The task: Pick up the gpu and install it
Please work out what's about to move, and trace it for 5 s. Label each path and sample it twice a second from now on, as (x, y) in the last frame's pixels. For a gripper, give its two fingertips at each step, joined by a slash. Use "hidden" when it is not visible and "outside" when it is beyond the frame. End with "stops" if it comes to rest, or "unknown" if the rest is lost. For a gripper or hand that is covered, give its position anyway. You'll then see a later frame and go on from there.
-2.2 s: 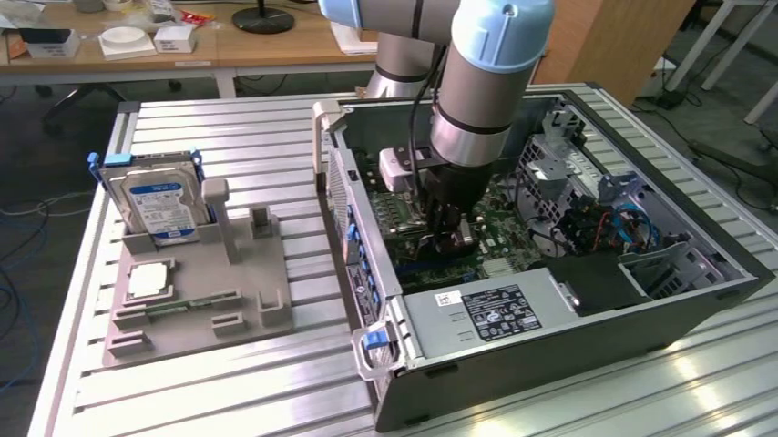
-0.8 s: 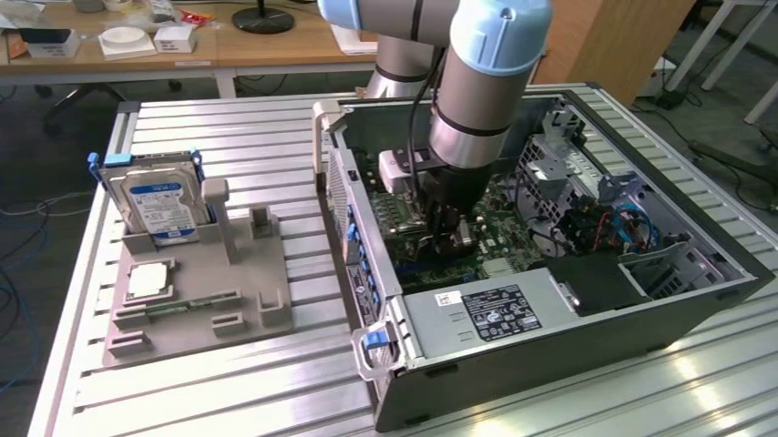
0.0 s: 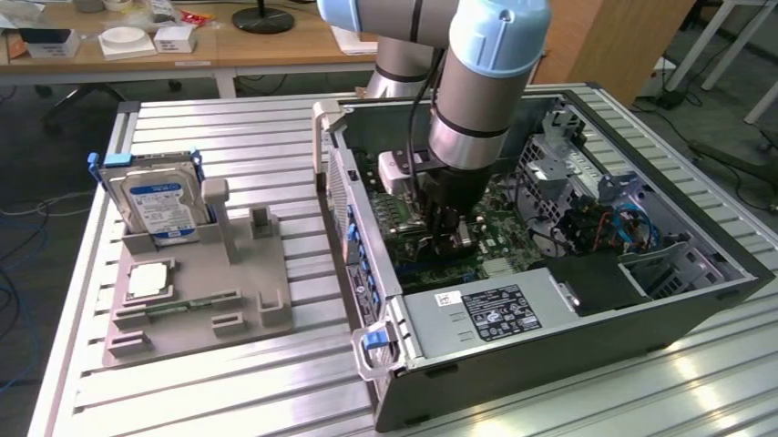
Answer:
gripper: (430, 247)/(435, 257) (430, 247)/(434, 257) (428, 249)/(432, 258) (428, 250)/(432, 260) (427, 250)/(431, 260) (427, 250)/(431, 259) (427, 246)/(432, 257) (428, 240)/(434, 253) (430, 233)/(436, 247) (432, 226)/(439, 240) (435, 218)/(441, 232)

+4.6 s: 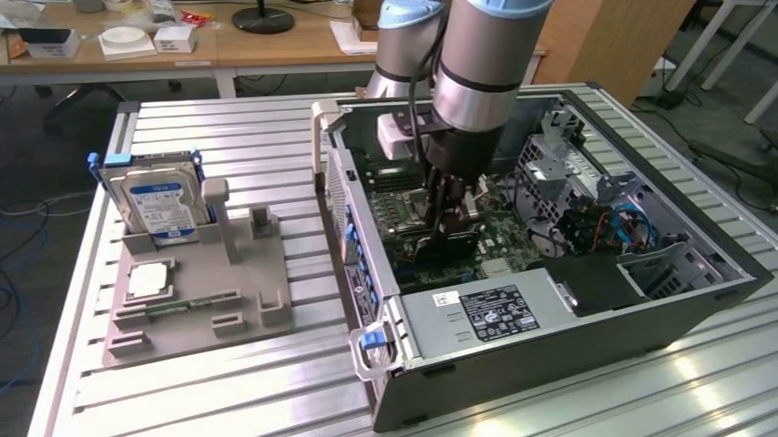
gripper: (433, 224)/(439, 238) (435, 218)/(442, 232) (436, 220)/(440, 229) (438, 224)/(438, 225) (438, 224)/(438, 225) (438, 224)/(438, 225) (438, 224)/(438, 225) (431, 225)/(431, 226) (420, 227)/(420, 227) (408, 227)/(408, 227) (400, 226)/(401, 226)

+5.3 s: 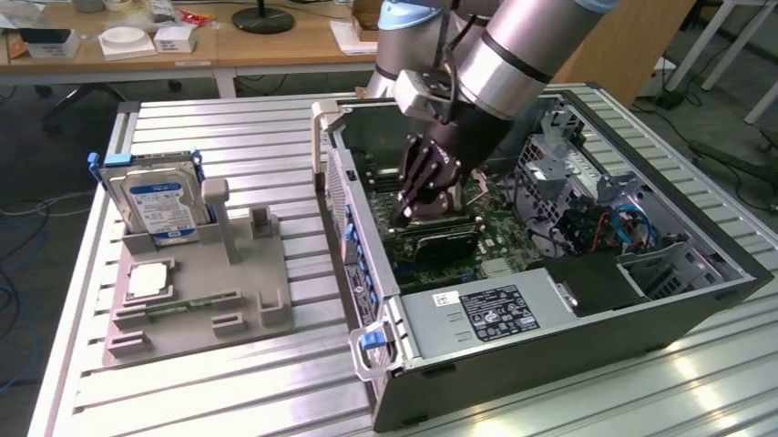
gripper: (398, 225)/(398, 225) (393, 225)/(393, 225) (388, 227)/(388, 228) (385, 227)/(385, 227) (382, 228)/(382, 228) (379, 228)/(379, 228) (378, 229)/(378, 229) (378, 230)/(378, 230) (378, 231)/(378, 232) (378, 232)/(378, 233) (384, 233)/(384, 233)

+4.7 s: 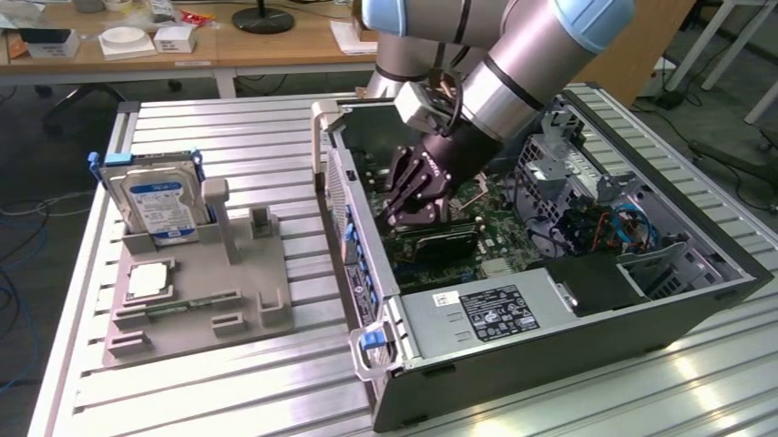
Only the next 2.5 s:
gripper: (380, 232)/(380, 232) (387, 233)/(387, 233) (397, 234)/(397, 234) (407, 234)/(407, 234) (414, 234)/(414, 234) (418, 235)/(418, 235)

